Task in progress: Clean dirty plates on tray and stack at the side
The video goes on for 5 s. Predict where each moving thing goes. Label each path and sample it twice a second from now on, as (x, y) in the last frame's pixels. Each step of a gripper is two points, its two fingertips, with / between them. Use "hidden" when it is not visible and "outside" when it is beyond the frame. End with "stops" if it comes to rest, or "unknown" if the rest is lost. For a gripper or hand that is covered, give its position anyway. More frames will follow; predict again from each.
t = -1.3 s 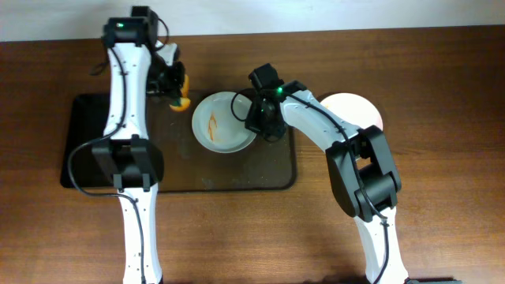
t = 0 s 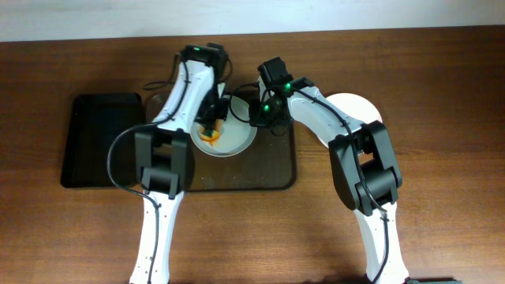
pale blue-white plate: (224, 126) (221, 128) (219, 129) (216, 130) (215, 129) (215, 123) (217, 130) (214, 138) (211, 134) (213, 133) (232, 123)
orange and green sponge: (210, 129) (208, 128) (205, 126) (203, 125) (200, 131) (203, 123) (212, 133) (200, 138) (192, 134) (195, 105) (192, 84)
robot's left gripper: (212, 129)/(212, 129) (206, 137)/(206, 137) (240, 133)/(240, 133) (204, 123)/(204, 123) (192, 134)/(192, 134) (201, 121)/(201, 121) (220, 118)/(220, 118) (201, 139)/(201, 139) (207, 130)/(207, 130) (197, 139)/(197, 139) (186, 80)/(186, 80)
robot's right gripper: (253, 122)/(254, 122) (254, 123)/(254, 123) (255, 123)/(255, 123) (247, 129)/(248, 129) (244, 131)/(244, 131) (249, 128)/(249, 128) (250, 127)/(250, 127) (244, 131)/(245, 131) (246, 130)/(247, 130) (246, 132)/(246, 132) (270, 127)/(270, 127)

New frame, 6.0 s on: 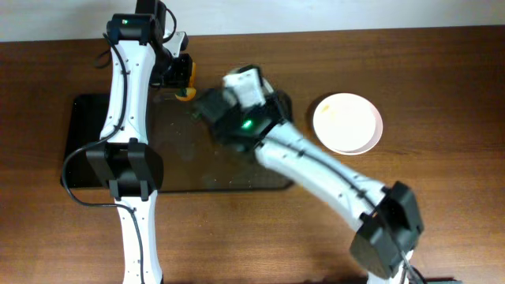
pale blue-white plate: (249, 105) (349, 109) (345, 122) stops
orange and green sponge: (187, 82) (187, 82) (140, 95) (123, 119) (109, 139) stops
robot's left gripper: (186, 85)/(186, 85) (186, 84)/(186, 84) (142, 94)/(142, 94) (112, 140)/(112, 140) (87, 110)/(123, 92) (85, 79)/(126, 59) (85, 79)/(126, 59) (85, 79)/(126, 59) (85, 79)/(126, 59) (85, 79)/(126, 59) (55, 48)/(103, 28)
robot's right gripper: (276, 98)/(276, 98) (383, 114)/(383, 114) (356, 124)/(386, 135) (325, 107)/(357, 113) (325, 105)/(359, 111) (361, 67)/(412, 74) (374, 61)/(430, 57) (374, 143)/(422, 141) (358, 171)/(399, 169) stops

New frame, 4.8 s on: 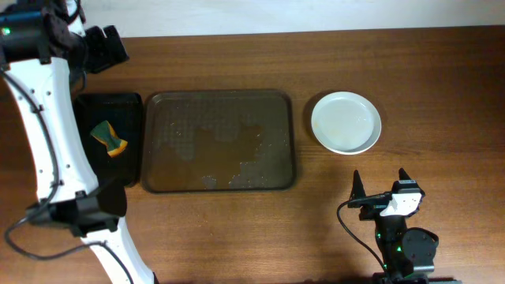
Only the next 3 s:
robot's left gripper: (83, 74)/(124, 54) (79, 122)/(130, 119) (116, 169)/(163, 173) (133, 175)/(175, 185) stops

